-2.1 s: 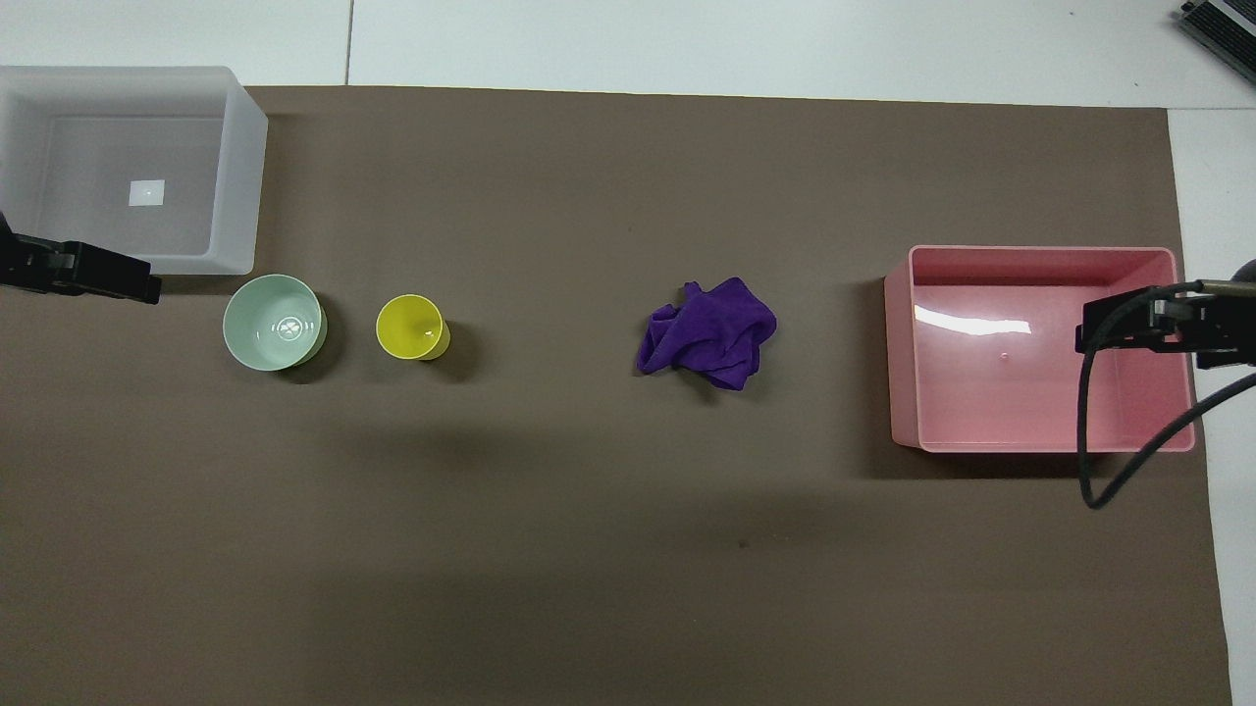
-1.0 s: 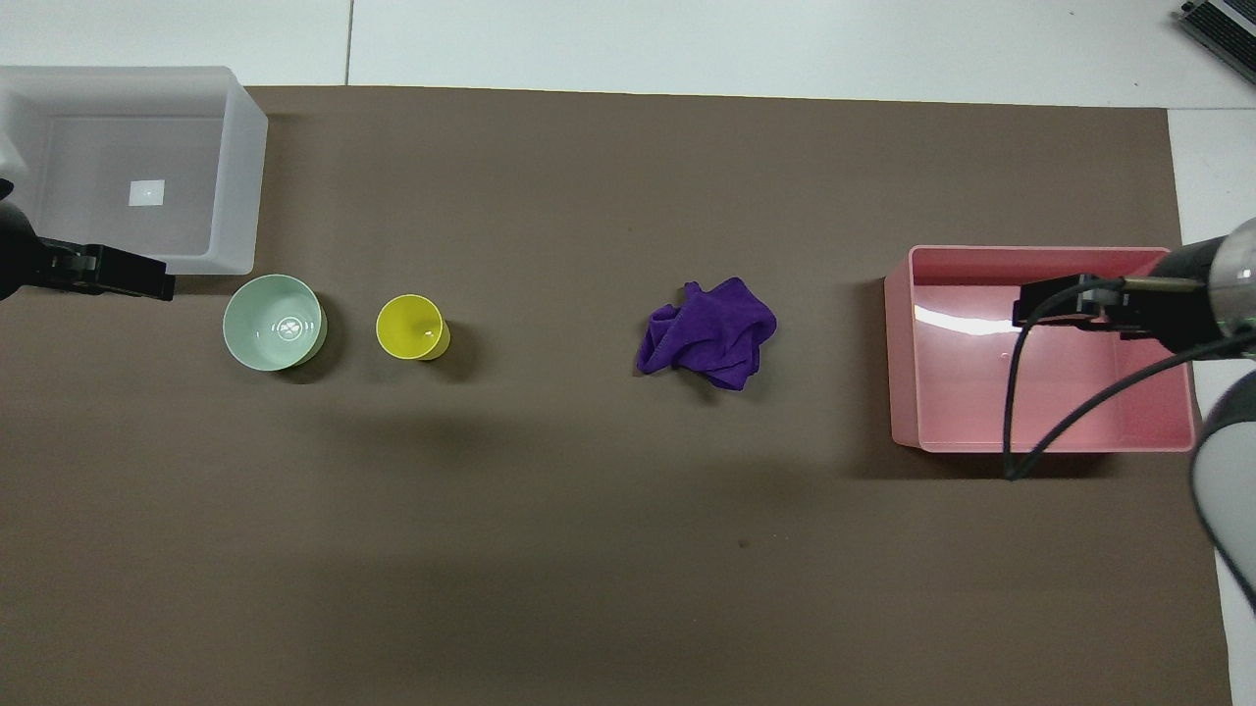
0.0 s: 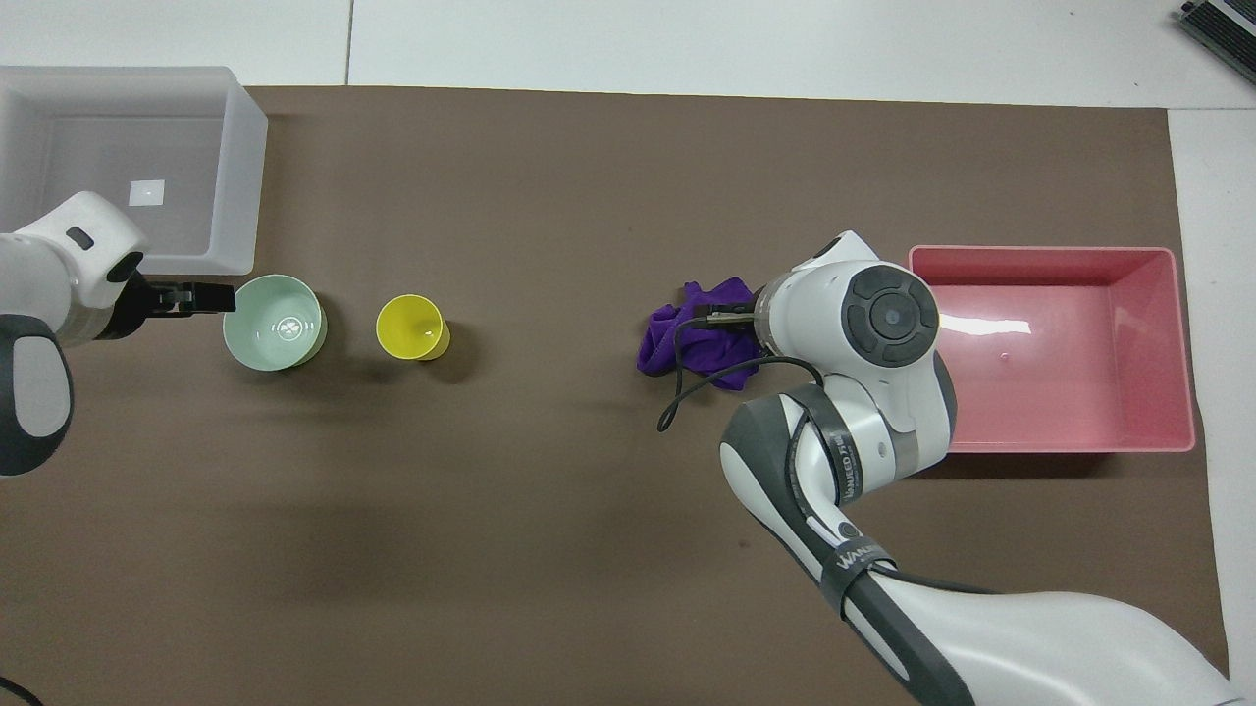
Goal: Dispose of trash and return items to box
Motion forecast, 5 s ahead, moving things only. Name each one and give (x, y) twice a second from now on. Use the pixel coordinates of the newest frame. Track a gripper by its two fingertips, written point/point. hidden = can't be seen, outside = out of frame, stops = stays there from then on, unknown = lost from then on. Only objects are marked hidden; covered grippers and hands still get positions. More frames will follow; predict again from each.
pale green bowl: (275, 324) (275, 324) (275, 324) (286, 316) (254, 269) (185, 204) (123, 142) (111, 116) (128, 140) (135, 171) (147, 196)
crumpled purple cloth: (709, 333) (709, 333) (712, 331) (756, 309) (894, 292) (1028, 309) (1047, 345) (1015, 358) stops
robot's left gripper: (226, 298)/(147, 303) (261, 310)/(190, 323) (280, 318)/(212, 331) (256, 319)/(246, 321) (222, 285)/(219, 285) (131, 217)/(129, 218) (61, 144)/(58, 145) (61, 115)/(58, 116) (90, 160)/(87, 161) (91, 179)/(88, 180) (90, 169)/(51, 183)
robot's right gripper: (781, 318)/(711, 317) (739, 335)/(685, 337) (717, 336)/(708, 336) (770, 309)/(762, 308) (897, 296)/(888, 294) (1089, 307)/(1079, 307) (1055, 348)/(1047, 348) (1056, 352)/(1014, 351) (1067, 322)/(988, 318) (1160, 322)/(1061, 312) outside/(1162, 337)

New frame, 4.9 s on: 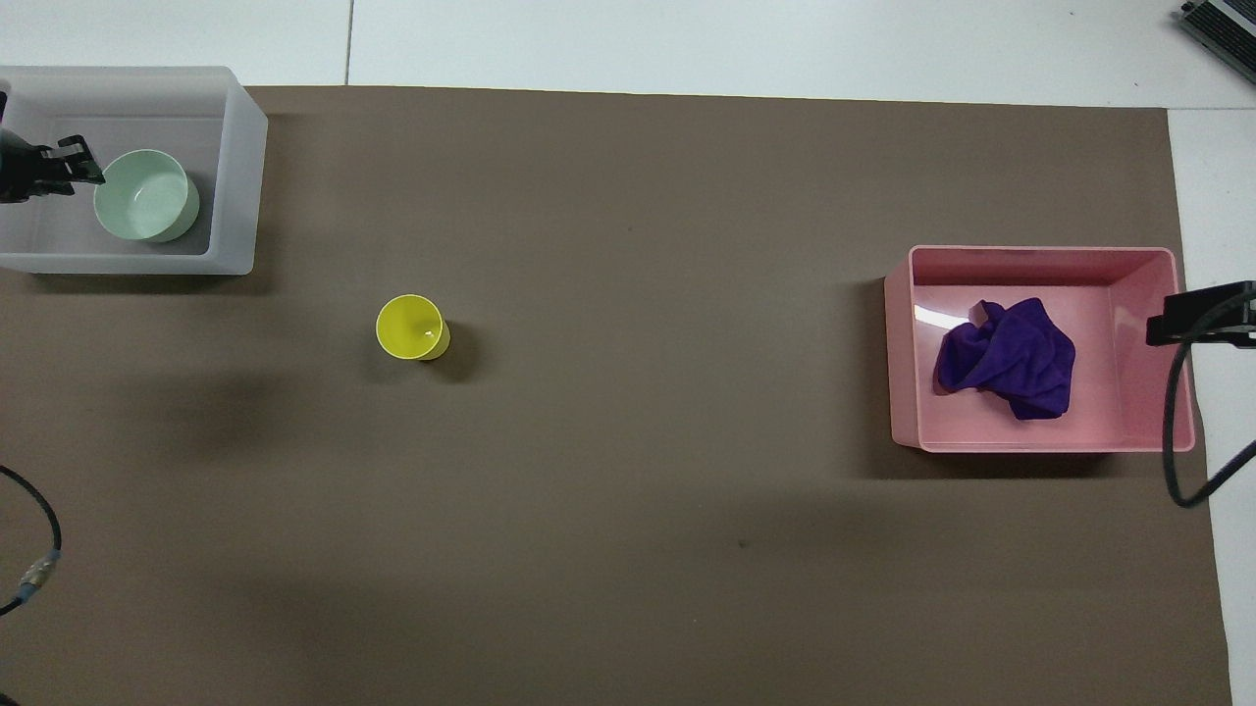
yellow cup: (412, 328) (412, 328) (412, 328) (412, 328) (412, 328) (412, 327) (407, 318) (353, 275) (237, 212) (111, 182) (97, 173)
robot's left gripper: (90, 172)/(64, 181) (98, 168)/(42, 187) (264, 209)/(200, 221) (374, 272)/(304, 274) (402, 298)/(343, 298) (397, 316)/(366, 316) (387, 318)/(383, 318) (344, 289)/(341, 289) (202, 215)/(199, 216) (70, 189)/(67, 190) (69, 181)/(66, 182)
robot's right gripper: outside/(1157, 332) outside/(1156, 342) outside/(1154, 343) outside/(1152, 345) outside/(1144, 355) stops

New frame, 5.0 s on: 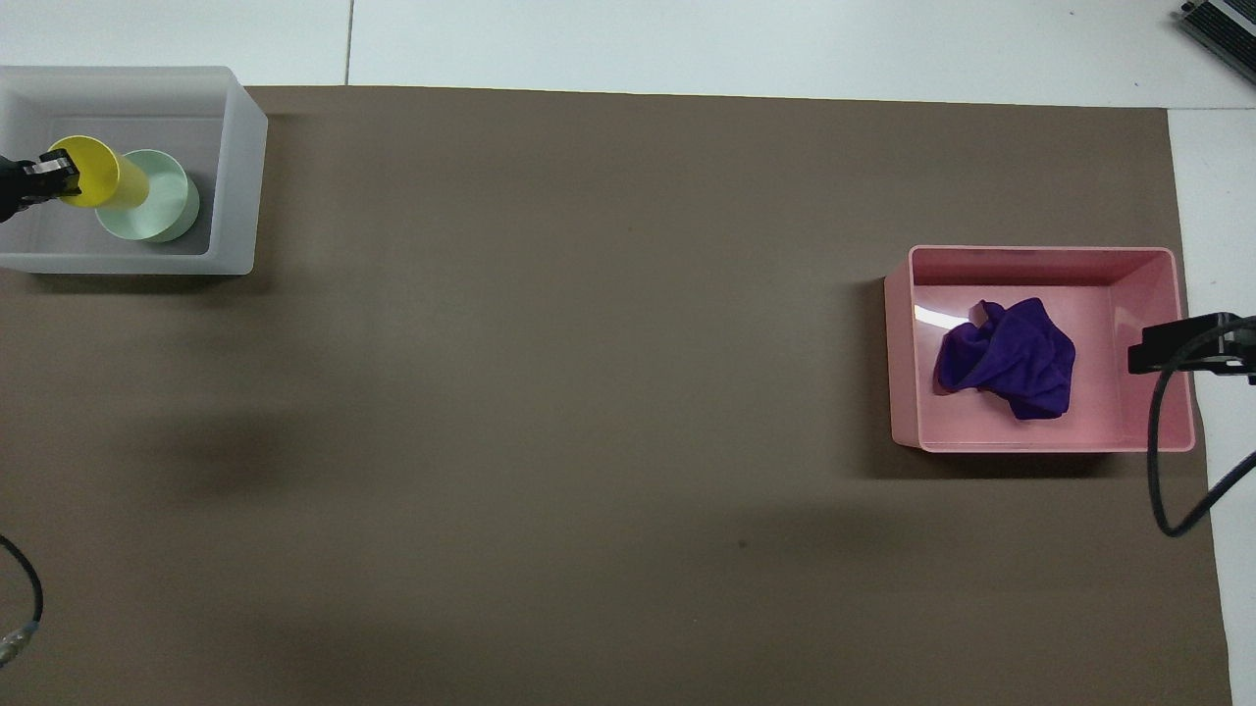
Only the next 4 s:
yellow cup: (96, 173) (114, 175) (127, 188) stops
robot's left gripper: (67, 181)/(64, 183) (85, 181)/(82, 182) (105, 192)/(88, 200) (120, 166)/(58, 192) (181, 174)/(111, 193) (236, 225)/(154, 232) (205, 274)/(113, 269) (187, 321)/(87, 310) (179, 327)/(77, 315)

